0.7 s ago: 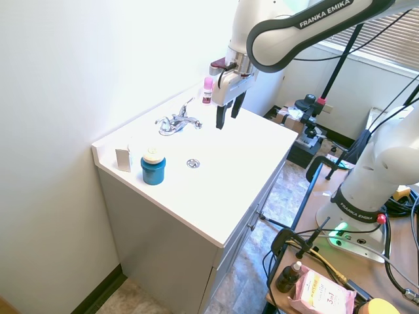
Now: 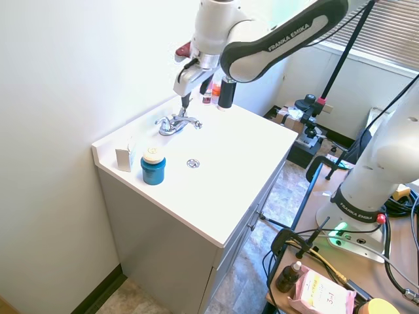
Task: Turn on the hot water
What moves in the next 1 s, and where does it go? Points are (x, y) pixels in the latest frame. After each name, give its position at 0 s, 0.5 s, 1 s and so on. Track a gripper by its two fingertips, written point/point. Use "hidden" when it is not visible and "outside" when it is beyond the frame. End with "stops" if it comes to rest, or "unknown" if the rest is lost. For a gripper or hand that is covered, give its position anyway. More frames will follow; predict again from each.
robot gripper: (185, 108)/(202, 94) (170, 114)/(187, 99) (153, 120)/(170, 105)

